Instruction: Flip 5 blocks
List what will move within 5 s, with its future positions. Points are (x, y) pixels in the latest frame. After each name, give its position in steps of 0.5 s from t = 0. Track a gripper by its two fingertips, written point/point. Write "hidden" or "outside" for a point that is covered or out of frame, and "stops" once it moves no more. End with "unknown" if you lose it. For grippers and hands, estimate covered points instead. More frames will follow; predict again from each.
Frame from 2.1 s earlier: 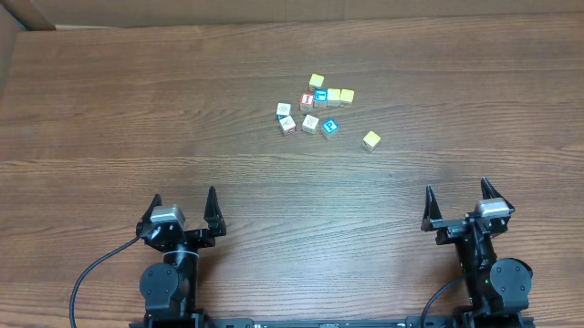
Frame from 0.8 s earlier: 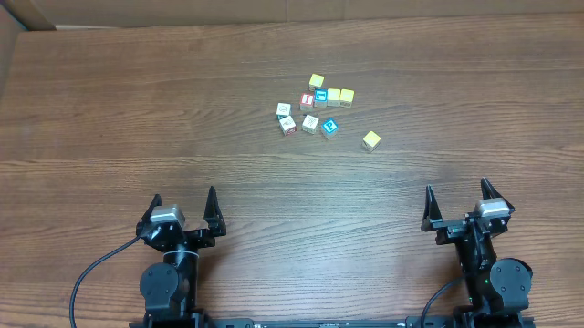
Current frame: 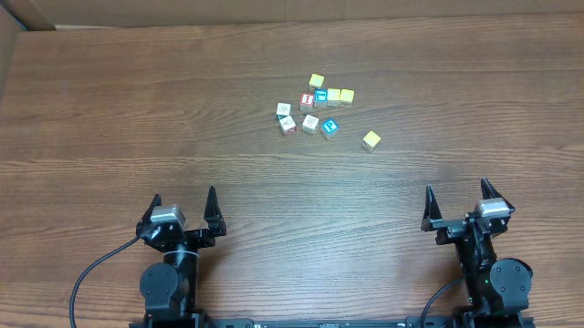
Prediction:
robot's right gripper: (429, 186)/(480, 179) (429, 186)/(480, 179) (429, 186)/(480, 179) (429, 186)/(480, 179) (429, 186)/(480, 179) (433, 183)/(485, 174) (425, 130)/(476, 123) (403, 98)/(433, 98) (371, 137)/(396, 129) (362, 143)/(385, 132) (357, 146)/(374, 135)

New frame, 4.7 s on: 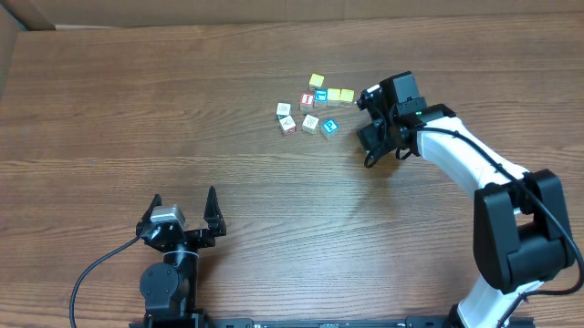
robot's right gripper: (361, 142)/(383, 129) (359, 146)/(372, 137) (359, 150)/(373, 143) (356, 148)/(377, 140) (365, 100)/(392, 97) (355, 140)/(381, 137) (353, 150)/(372, 147) (354, 145)/(372, 143) stops

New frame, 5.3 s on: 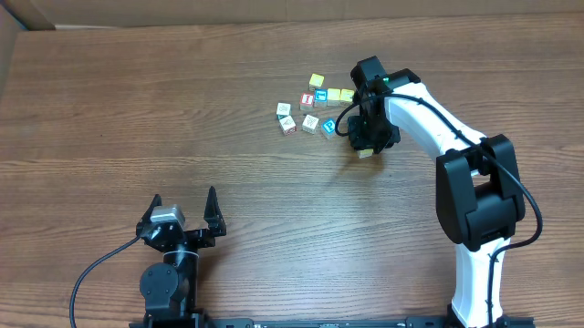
yellow-topped wooden block: (365, 149) (354, 163) (344, 177) (337, 186) (335, 185) (335, 185) (334, 185) (335, 187) (339, 190) (342, 198) (339, 200)
robot's right gripper: (356, 147)/(370, 145) (354, 155)/(365, 154) (344, 171)/(355, 171) (332, 185)/(345, 185) (322, 179)/(351, 179) (322, 184)/(347, 185) (325, 182)/(342, 182) (329, 185)/(343, 185) (334, 190)/(347, 191) (333, 199)/(346, 199) (330, 201)/(350, 202)

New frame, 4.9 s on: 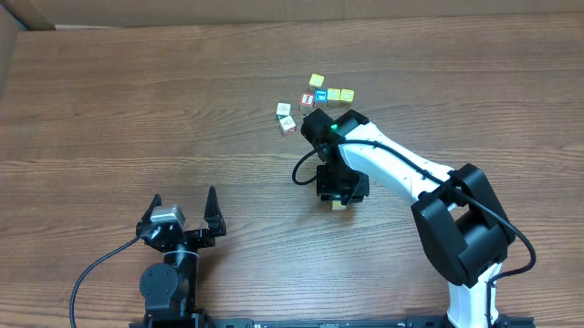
robot's right gripper: (332, 201)/(348, 201) (328, 193)/(353, 193) (320, 130)/(355, 126) (318, 115)/(346, 106) (323, 129)/(345, 119) (324, 130)/(341, 122) (324, 130)/(334, 125) (322, 131)/(335, 126) (324, 131)/(335, 126) (326, 133)/(336, 129) (330, 139)/(341, 135)

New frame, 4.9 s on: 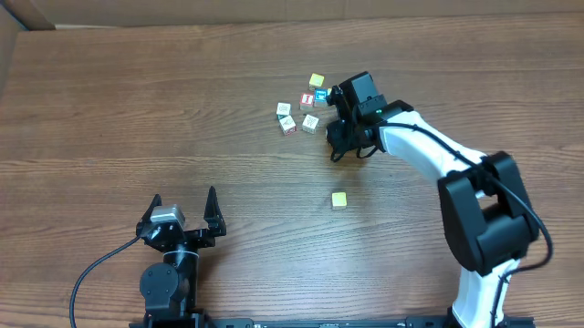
robot's right gripper: (330, 139)/(340, 135) (311, 170)/(321, 166) (304, 203)/(314, 201) (300, 205)/(324, 202) (286, 181)/(301, 179) (305, 193)/(305, 193) (309, 198)/(309, 198) (301, 183)/(301, 183) (313, 193)/(314, 193) (302, 180)/(303, 179) (313, 195)/(315, 194)

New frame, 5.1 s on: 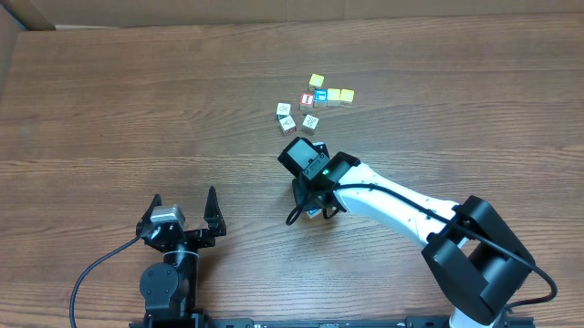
robot's right gripper: (313, 194)/(315, 194) (306, 189)/(308, 188) (329, 160)/(337, 161) (312, 177)/(320, 176) (287, 197)/(294, 196) (289, 192)/(296, 191) (300, 199)/(304, 198) (299, 191)/(304, 190) (297, 206)/(297, 206) (304, 214)/(304, 214) (306, 213)/(306, 213)

